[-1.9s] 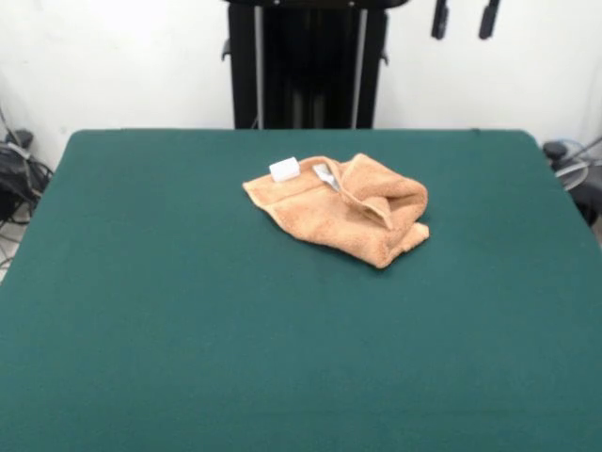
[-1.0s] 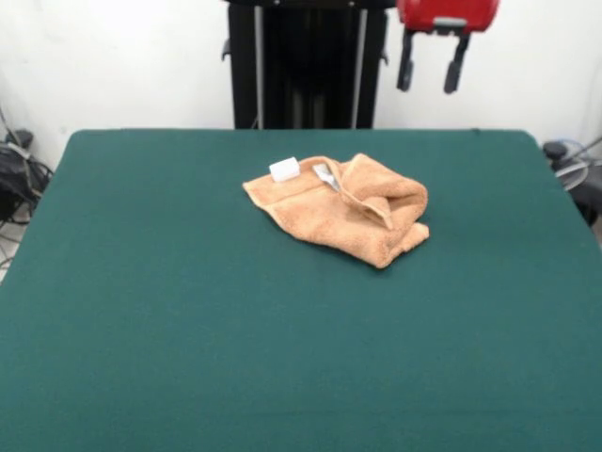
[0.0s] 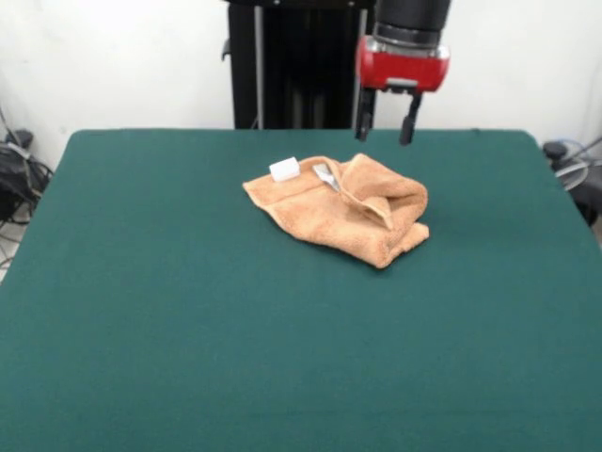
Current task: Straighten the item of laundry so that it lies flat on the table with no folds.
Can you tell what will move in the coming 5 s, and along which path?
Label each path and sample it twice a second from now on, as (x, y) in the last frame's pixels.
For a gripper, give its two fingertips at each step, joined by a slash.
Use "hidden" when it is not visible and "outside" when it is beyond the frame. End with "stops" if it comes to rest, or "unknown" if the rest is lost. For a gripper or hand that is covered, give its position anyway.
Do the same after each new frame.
gripper: (402, 143)/(371, 141) (398, 151)/(368, 150) (405, 152)/(376, 151) (404, 157)/(375, 156) (398, 160)/(369, 159) (387, 167)/(357, 165) (372, 184)/(343, 182) (373, 193)/(344, 191) (375, 193)/(346, 192) (358, 192)/(357, 192) (358, 188)/(358, 188)

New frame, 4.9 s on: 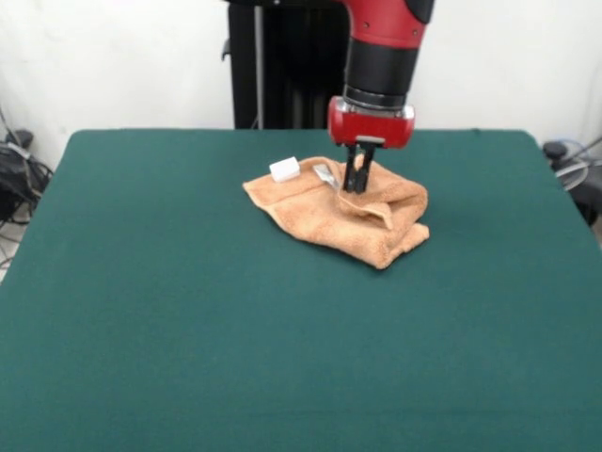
gripper: (358, 190)/(358, 190) (359, 184)/(359, 184) (373, 184)/(342, 181) (374, 184)/(343, 181) (378, 184)/(348, 181) (366, 183)/(336, 180) (355, 180)/(325, 176) (354, 184)/(324, 181) (356, 188)/(327, 185) stops

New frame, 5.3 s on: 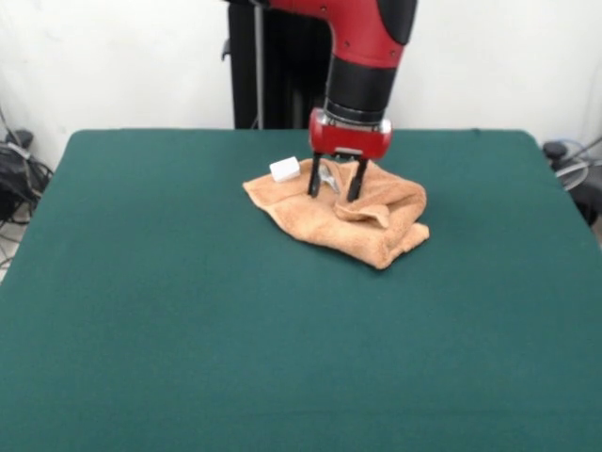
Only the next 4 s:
gripper: (350, 198)/(321, 195) (342, 205)/(333, 204) (342, 207)/(342, 207) (347, 201)/(347, 201) (352, 193)/(352, 193) (371, 194)/(345, 193) (378, 194)/(348, 193) (376, 192)/(345, 191) (368, 181)/(338, 179)

